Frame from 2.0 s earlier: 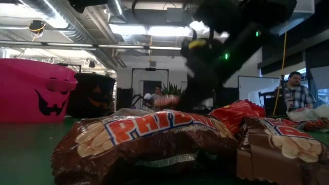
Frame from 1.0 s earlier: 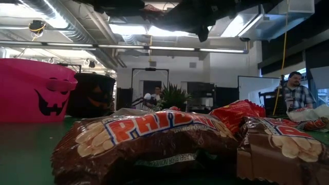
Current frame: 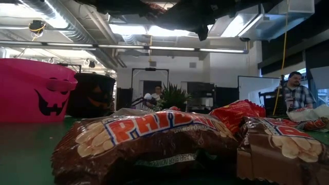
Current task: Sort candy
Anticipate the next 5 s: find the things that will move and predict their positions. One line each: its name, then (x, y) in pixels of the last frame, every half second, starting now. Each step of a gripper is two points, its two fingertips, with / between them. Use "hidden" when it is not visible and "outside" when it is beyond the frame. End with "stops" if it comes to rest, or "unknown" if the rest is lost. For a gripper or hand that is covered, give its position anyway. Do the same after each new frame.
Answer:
small red-brown candy bar: (154, 9) (138, 24) (129, 33) hidden hidden hidden hidden hidden hidden hidden hidden
robot's left gripper: (147, 8)/(147, 8) (137, 21)/(137, 21) (108, 33)/(108, 33) (88, 50)/(88, 50) (84, 54)/(87, 55) (94, 45)/(98, 44) (102, 23)/(101, 15) (115, 6)/outside (128, 15)/(127, 6) (134, 5)/outside outside
robot's right gripper: (160, 21)/(161, 26) (174, 3)/(179, 16) (189, 5)/(193, 15) (190, 5)/(194, 15) (190, 7)/(195, 16) (191, 4)/(196, 14) outside/(207, 3) outside/(210, 8) outside/(211, 9) (211, 0)/(212, 11) outside/(213, 11)

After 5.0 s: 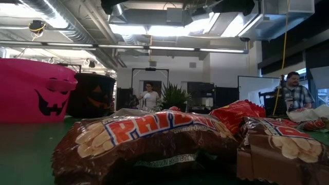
white candy packet: (310, 118) (310, 118) (310, 118) (313, 120) (309, 118) (270, 79) (222, 32) (208, 23) (199, 18) (195, 15) (184, 27)
robot's left gripper: outside outside outside (126, 3)/outside (128, 12)/outside (130, 11)/outside (157, 1)/outside (174, 19)/(175, 16) (178, 16)/(180, 13) (181, 10)/(182, 4) (181, 12)/(181, 10)
robot's right gripper: outside/(213, 11) (241, 18)/(240, 29) (306, 91)/(307, 93) (306, 119)/(312, 120) (304, 121)/(306, 121) (268, 89)/(268, 89) (217, 36)/(217, 37) (201, 28)/(201, 29) (194, 24)/(194, 24) (189, 19)/(189, 19) (188, 17)/(188, 17)

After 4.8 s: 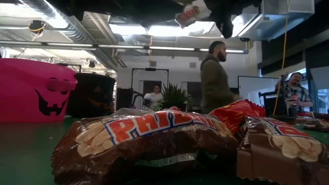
white candy packet: (193, 13) (171, 46) (149, 79) (126, 112) (126, 112) (125, 113) (119, 96) (112, 55) (101, 32) (95, 55) hidden
robot's left gripper: (181, 13)/(182, 8) (181, 12)/(181, 12) (159, 9)/(159, 9) (123, 6)/(123, 5) (127, 104)/(128, 100) (117, 112)/(122, 110) (115, 113)/(117, 112) (124, 70)/(124, 70) (98, 19)/(98, 19) (94, 57)/(94, 57) (93, 66)/(95, 66)
robot's right gripper: (188, 18)/(188, 18) (188, 17)/(188, 17) (187, 8)/(189, 21) (186, 9)/(189, 22) (189, 17)/(192, 29) (191, 22)/(195, 34) (192, 22)/(196, 36) (193, 26)/(197, 38) stops

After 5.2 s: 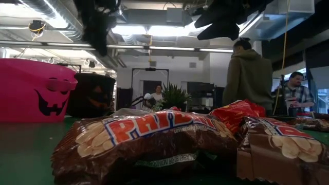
robot's left gripper: (104, 56)/(106, 54) (124, 16)/(121, 10) (122, 24)/(119, 18) (125, 21)/(122, 14) (125, 18)/(122, 10) (126, 19)/(123, 11) (129, 11)/(127, 3) (130, 9)/(128, 1) (130, 7)/outside (131, 4)/outside outside
robot's right gripper: (194, 28)/(197, 39) (191, 39)/(195, 49) (181, 68)/(188, 72) (174, 65)/(181, 70) (174, 64)/(181, 70) (173, 68)/(181, 73) (173, 76)/(181, 81) (173, 88)/(182, 92) (174, 91)/(183, 95) (167, 85)/(176, 90) (168, 101)/(177, 103)

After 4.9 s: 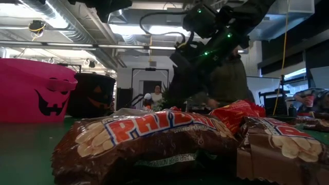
robot's left gripper: (131, 2)/outside outside outside outside outside outside outside outside outside outside (125, 3)/outside
robot's right gripper: (167, 97)/(176, 100) (170, 109)/(179, 110) (172, 122)/(181, 122) (175, 125)/(183, 125) (180, 123)/(180, 123) (177, 86)/(178, 86) (165, 117)/(174, 119) (155, 107)/(164, 110) (152, 114)/(163, 115) (160, 126)/(164, 126) (160, 95)/(160, 95)

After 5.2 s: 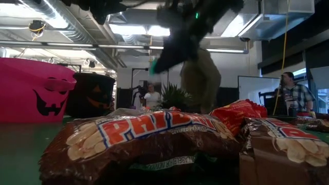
green candy in clear wrapper: (153, 67) (146, 45) (143, 37) (125, 41) (95, 47) (65, 53) (52, 56) (51, 56) hidden hidden hidden
robot's left gripper: (125, 7)/outside (140, 25)/(137, 19) (149, 30)/(146, 24) (144, 31)/(144, 31) (91, 37)/(91, 37) (54, 54)/(54, 54) (49, 60)/(49, 60) (49, 59)/(49, 59) (52, 58)/(50, 56) (55, 41)/(49, 35) (87, 15)/(79, 8)
robot's right gripper: (155, 72)/(156, 73) (145, 38)/(146, 39) (145, 38)/(146, 38) (150, 38)/(152, 40) (183, 30)/(188, 32) (183, 30)/(188, 32) (182, 30)/(188, 31) (182, 29)/(187, 31) (182, 29)/(187, 31) (182, 29)/(187, 31) (213, 59)/(215, 58)

